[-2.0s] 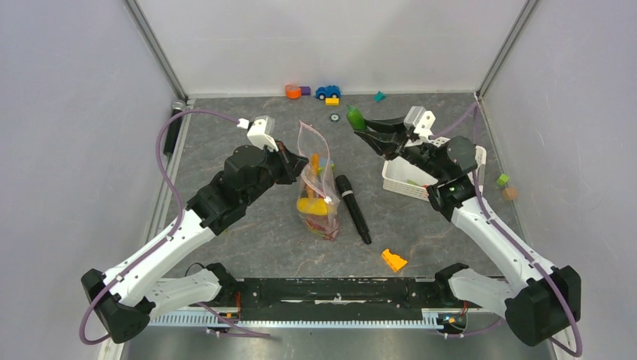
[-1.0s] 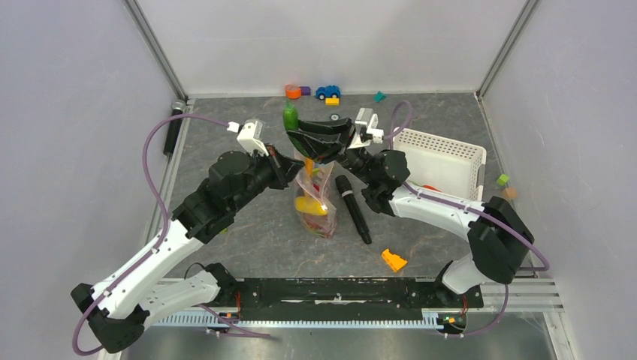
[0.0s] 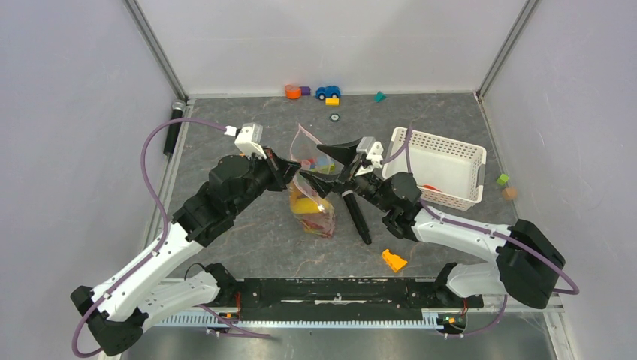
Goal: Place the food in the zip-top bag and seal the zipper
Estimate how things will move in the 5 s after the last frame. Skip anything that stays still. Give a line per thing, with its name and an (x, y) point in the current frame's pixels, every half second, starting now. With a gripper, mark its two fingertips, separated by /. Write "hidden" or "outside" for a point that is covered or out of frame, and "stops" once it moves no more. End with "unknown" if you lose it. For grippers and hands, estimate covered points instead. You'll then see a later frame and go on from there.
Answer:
orange toy carrot: (425, 186) hidden (425, 186) (425, 186) (425, 186) (427, 188) (429, 190) (435, 196) (434, 199) (430, 203) (431, 213)
white plastic basket: (435, 168) (435, 168) (435, 168) (435, 168) (435, 168) (433, 171) (433, 171) (429, 176) (429, 178) (430, 182) (431, 192)
robot's left gripper: (299, 164)/(299, 164) (299, 164)/(299, 164) (299, 168)/(299, 168) (301, 171)/(301, 171) (301, 172)/(301, 172) (299, 174)/(299, 174) (298, 176)/(298, 176) (295, 176)/(295, 176) (294, 175)/(294, 175) stops
robot's right gripper: (300, 170)/(316, 146) (317, 155)/(341, 131) (393, 126)/(418, 106) (424, 161)/(435, 140) (418, 180)/(422, 159) (414, 186)/(417, 167) (407, 175)/(423, 160) (400, 189)/(422, 178) (425, 190)/(450, 181) (413, 191)/(439, 195) (403, 201)/(428, 209)

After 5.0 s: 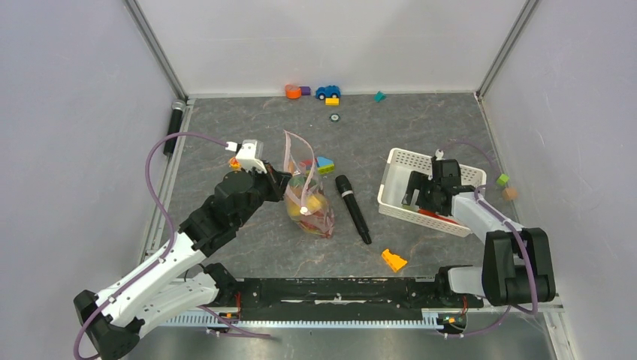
orange toy carrot: (431, 213) (432, 212) (433, 212) (429, 209) (417, 182) (404, 174) (408, 191) (413, 185) (413, 177) stops
white plastic basket: (431, 192) (431, 192) (430, 190) (426, 187) (420, 164) (405, 153) (398, 172) stops
robot's left gripper: (290, 173)/(290, 173) (291, 174)/(291, 174) (291, 172)/(291, 172) (299, 170)/(299, 170) (301, 170)/(301, 170) (301, 171)/(301, 171) (303, 171)/(303, 171) (303, 171)/(303, 171) (301, 170)/(301, 170) (298, 171)/(298, 171) (294, 172)/(294, 172)
robot's right gripper: (403, 201)/(428, 209) (408, 187)/(434, 189) (468, 186)/(494, 203) (464, 213)/(482, 229) (460, 190)/(461, 191) (447, 140)/(449, 140) (428, 149)/(429, 148) (411, 138)/(413, 127) (410, 120)/(436, 106) (395, 178)/(422, 173) (398, 186)/(420, 184)

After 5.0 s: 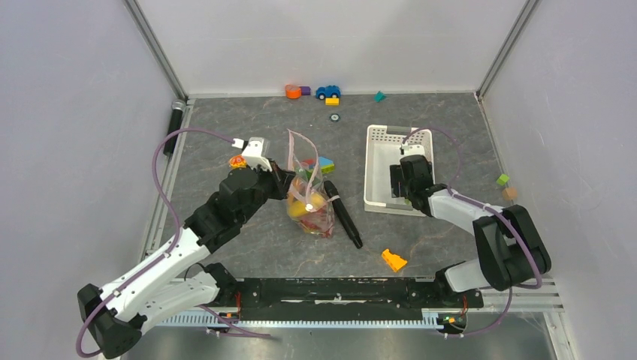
clear zip-top bag: (310, 185) (309, 185) (310, 185) (311, 185) (311, 185) (312, 184) (310, 183) (310, 183) (310, 183) (305, 195) (312, 204)
green toy cucumber: (310, 180) (310, 179) (313, 180) (314, 182) (313, 183) (313, 181) (311, 180) (310, 180) (309, 181) (290, 216) (297, 217)
orange toy carrot: (410, 180) (404, 172) (373, 132) (325, 130) (300, 136) (299, 157) (300, 163) (299, 162) (296, 162) (283, 204) (282, 213)
yellow toy vegetable: (306, 205) (306, 205) (306, 205) (307, 205) (308, 205) (308, 206) (308, 207) (308, 207) (309, 207) (316, 214) (319, 219)
red toy grapes: (317, 222) (317, 222) (317, 222) (317, 222) (317, 222) (317, 222) (317, 222) (318, 222) (321, 221) (336, 215) (337, 216)
robot's left gripper: (294, 172)/(294, 172) (293, 169)/(293, 169) (301, 165)/(301, 165) (304, 165)/(304, 165) (299, 165)/(299, 165) (297, 163)/(297, 163) (296, 162)/(296, 162) (297, 161)/(297, 161) (293, 161)/(293, 161) (279, 168)/(294, 174) (297, 158)/(313, 192)
robot's right gripper: (398, 186)/(419, 184) (401, 182)/(411, 181) (373, 150)/(382, 144) (311, 149)/(317, 138) (297, 160)/(308, 149) (296, 169)/(318, 143) (315, 203)/(329, 168) (321, 219)/(329, 189) (324, 194)/(324, 194) (324, 167)/(324, 167) (319, 186)/(319, 186)

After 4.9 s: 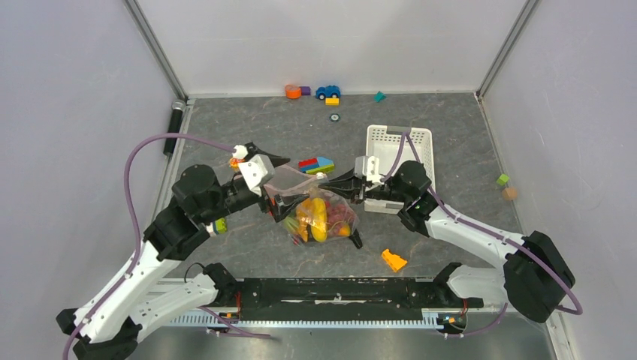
robot's left gripper: (293, 161)/(310, 193) (322, 170)/(328, 198) (325, 175)/(328, 191) (326, 183)/(326, 184) (322, 186)/(322, 186) (321, 184)/(321, 184) (323, 186)/(323, 186) (326, 181)/(326, 181) stops
robot's right gripper: (319, 185)/(319, 185) (320, 191)/(320, 191) (320, 193)/(320, 193) (320, 192)/(320, 192) (328, 188)/(328, 188) (330, 199)/(330, 184) (329, 193)/(330, 176) (323, 184)/(323, 173) (325, 188)/(326, 171) (322, 178)/(322, 178) (327, 175)/(327, 175)

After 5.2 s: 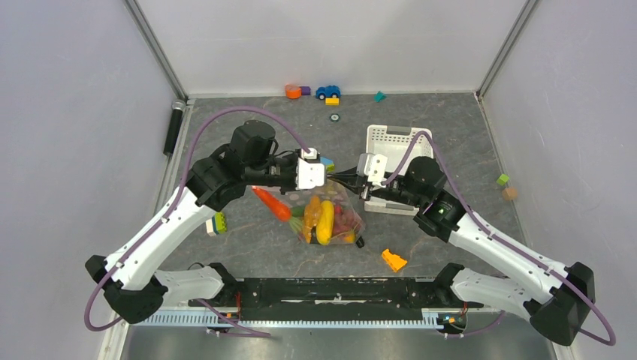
clear zip-top bag: (312, 208) (315, 207) (317, 207) (308, 206) (311, 207) (311, 207) (310, 208) (318, 204) (326, 199) (313, 194) (279, 195)
orange toy carrot: (277, 208) (281, 209) (284, 209) (272, 214) (276, 214) (277, 214) (277, 215) (291, 209) (302, 204) (286, 191) (259, 184)
black microphone: (343, 214) (343, 214) (343, 214) (342, 214) (342, 214) (342, 214) (342, 214) (345, 213) (349, 211) (341, 216) (322, 231)
yellow toy vegetable: (325, 222) (325, 222) (325, 222) (320, 221) (320, 222) (320, 223) (320, 224) (325, 221) (334, 217) (315, 207) (277, 204)
red toy grapes: (344, 221) (344, 221) (344, 221) (338, 217) (338, 219) (338, 220) (338, 221) (342, 220) (350, 217) (332, 207) (292, 210)
robot's left gripper: (322, 177)/(322, 177) (310, 178)/(310, 178) (291, 177)/(291, 177) (271, 178)/(271, 178) (283, 183)/(283, 183) (287, 184)/(287, 184) (287, 184)/(287, 184) (286, 181)/(286, 181) (284, 173)/(284, 173) (272, 157)/(272, 157) (247, 146)/(247, 146)
robot's right gripper: (328, 174)/(328, 174) (338, 174)/(338, 174) (352, 175)/(352, 175) (365, 176)/(368, 172) (330, 200)/(332, 175) (314, 193)/(312, 167) (312, 178)/(312, 178) (334, 166)/(334, 166) (351, 167)/(351, 167) (325, 158)/(325, 158) (284, 186)/(284, 186)

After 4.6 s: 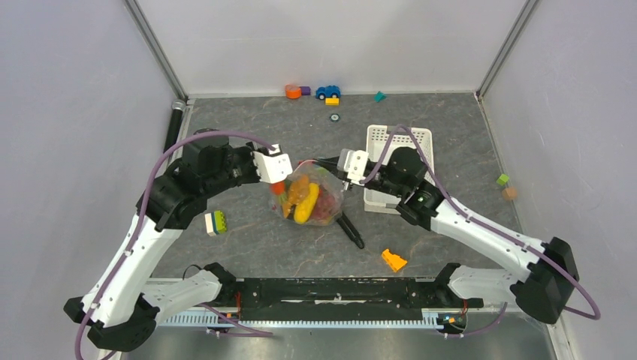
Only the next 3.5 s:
clear zip-top bag: (307, 192) (269, 197) (259, 186) (266, 163) (274, 155) (280, 156) stops
orange toy carrot: (279, 186) (250, 183) (245, 165) (251, 143) (259, 135) stops
black microphone: (337, 218) (316, 237) (307, 245) stops
yellow toy vegetable: (307, 203) (266, 205) (257, 193) (269, 173) (279, 160) (284, 156) stops
red toy grapes: (324, 204) (279, 212) (265, 208) (276, 189) (286, 176) (290, 172) stops
robot's left gripper: (264, 153)/(264, 153) (245, 147)/(245, 147) (233, 122)/(248, 152) (230, 91)/(259, 113) (226, 114)/(259, 117) (213, 158)/(242, 147) (213, 181)/(239, 167) (208, 185)/(234, 170)
robot's right gripper: (313, 161)/(313, 161) (278, 185)/(278, 185) (286, 148)/(286, 148) (283, 110)/(283, 110) (294, 113)/(311, 94) (397, 125)/(426, 122) (444, 175)/(473, 186) (456, 179)/(484, 194)

